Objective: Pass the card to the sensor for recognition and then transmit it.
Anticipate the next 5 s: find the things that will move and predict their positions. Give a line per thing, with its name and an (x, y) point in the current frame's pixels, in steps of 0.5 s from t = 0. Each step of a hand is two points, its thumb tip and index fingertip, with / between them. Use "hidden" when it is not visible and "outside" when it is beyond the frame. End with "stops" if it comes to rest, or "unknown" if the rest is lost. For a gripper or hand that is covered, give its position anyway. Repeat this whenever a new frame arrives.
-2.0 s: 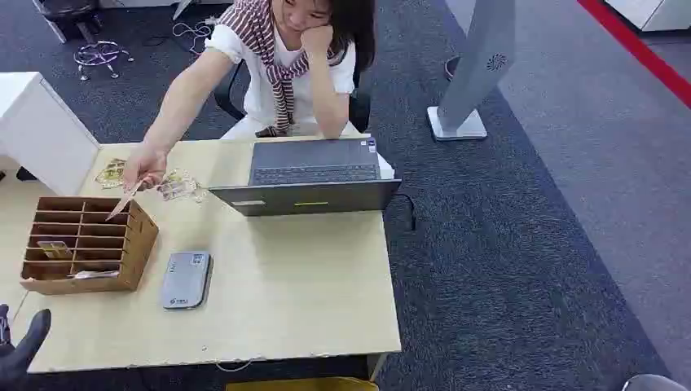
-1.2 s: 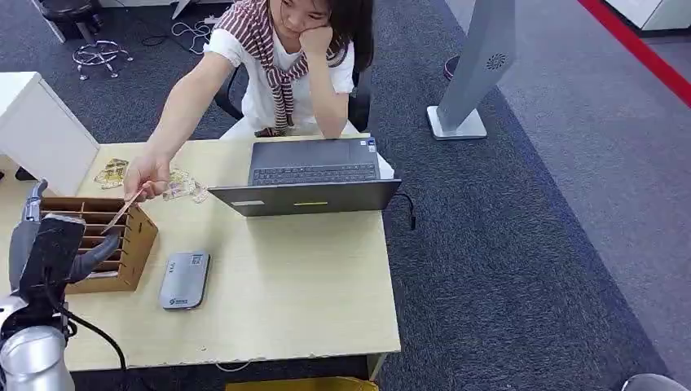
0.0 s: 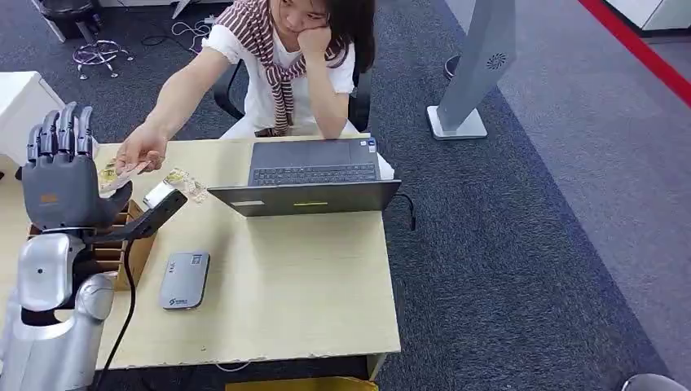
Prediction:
pink printed card: (123, 178) (123, 161) (125, 162) (134, 216) (142, 235) (151, 255) (161, 261) (172, 260) (182, 258) (187, 260) (187, 253)
robot hand: (130, 184)/(87, 108) (116, 165)/(112, 154) (122, 167)/(117, 157) (148, 218)/(144, 207) (150, 238)/(147, 226) (152, 258)/(151, 244) (161, 264)/(160, 250) (173, 262)/(173, 247) (184, 261)/(184, 245) (187, 262)/(188, 247) (186, 256)/(187, 241)
human hand on the left: (127, 167)/(119, 172) (122, 157)/(128, 165) (146, 150)/(144, 171) (231, 147)/(227, 160) (234, 146)/(229, 159) (236, 146)/(232, 159) (238, 146)/(233, 159) (238, 146)/(233, 159) (238, 146)/(233, 159) (238, 146)/(233, 159) (229, 151)/(227, 163)

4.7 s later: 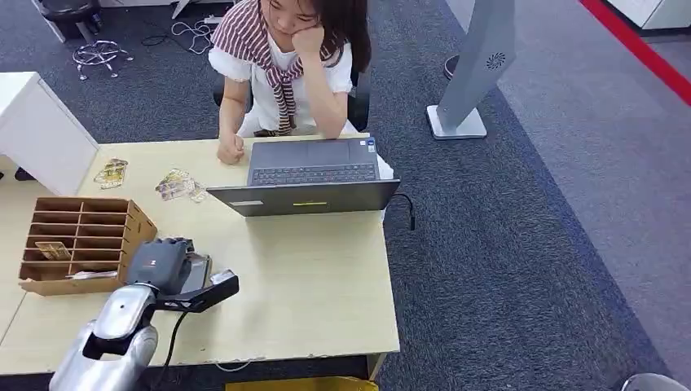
pink printed card: (189, 260) (185, 249) (182, 237) (178, 226) (170, 202) (135, 140) (136, 145) (164, 165) (197, 184) (197, 188) (189, 188)
robot hand: (188, 262)/(189, 247) (184, 252)/(185, 237) (181, 241)/(182, 226) (177, 230)/(178, 216) (169, 207)/(169, 194) (135, 146)/(130, 129) (132, 150)/(122, 110) (136, 197)/(117, 151) (139, 251)/(110, 202) (125, 279)/(104, 227) (108, 301)/(99, 245)
human hand on the left: (238, 146)/(233, 159) (223, 155)/(222, 166) (209, 164)/(211, 174) (194, 173)/(200, 181) (170, 185)/(183, 223) (140, 134)/(145, 154) (141, 141)/(142, 154) (163, 162)/(166, 171) (186, 182)/(195, 186) (191, 182)/(199, 188) (191, 177)/(197, 188)

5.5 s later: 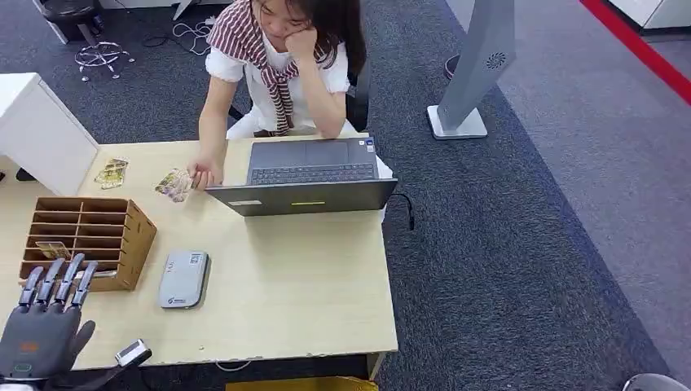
pink printed card: (181, 188) (177, 194) (174, 200) stops
robot hand: (91, 323)/(93, 262) (86, 313)/(76, 251) (81, 303)/(60, 240) (84, 298)/(60, 235) (90, 293)/(63, 231) (92, 292)/(65, 231) (90, 297)/(66, 235) (90, 298)/(68, 238) (91, 296)/(69, 235) (91, 293)/(70, 233) (91, 289)/(70, 229)
human hand on the left: (191, 173)/(194, 187) (188, 172)/(194, 187) (185, 171)/(194, 187) (185, 172)/(195, 188) (185, 172)/(195, 189) (185, 173)/(196, 189) (186, 173)/(196, 189) (184, 172)/(195, 190) (180, 171)/(193, 192) (176, 170)/(192, 193) (174, 170)/(191, 194)

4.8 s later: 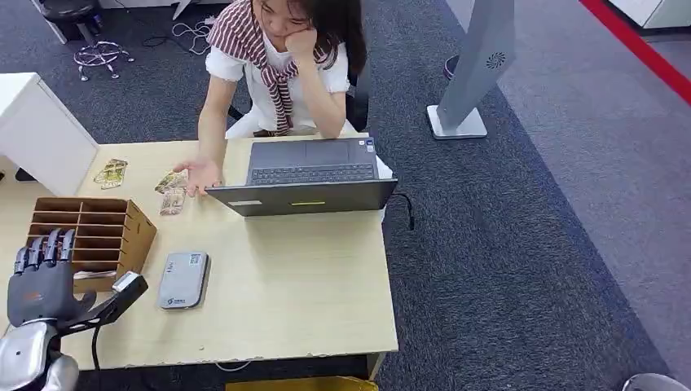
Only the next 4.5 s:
yellow printed card: (55, 253) hidden hidden (55, 253) (65, 252) (77, 252) (89, 252) (95, 211) (101, 171) (108, 131)
robot hand: (92, 292)/(70, 231) (91, 286)/(69, 225) (94, 291)/(73, 229) (93, 282)/(78, 240) (87, 274)/(77, 243) (79, 266)/(74, 244) (71, 257)/(71, 245) (81, 216)/(80, 203) (90, 176)/(88, 162) (99, 135)/(96, 120)
human hand on the left: (174, 170)/(191, 194) (174, 170)/(191, 194) (174, 170)/(192, 194) (176, 170)/(194, 194) (176, 170)/(194, 193) (176, 170)/(194, 193) (176, 170)/(193, 192) (157, 157)/(167, 177) (139, 144)/(141, 161) (120, 132)/(114, 146)

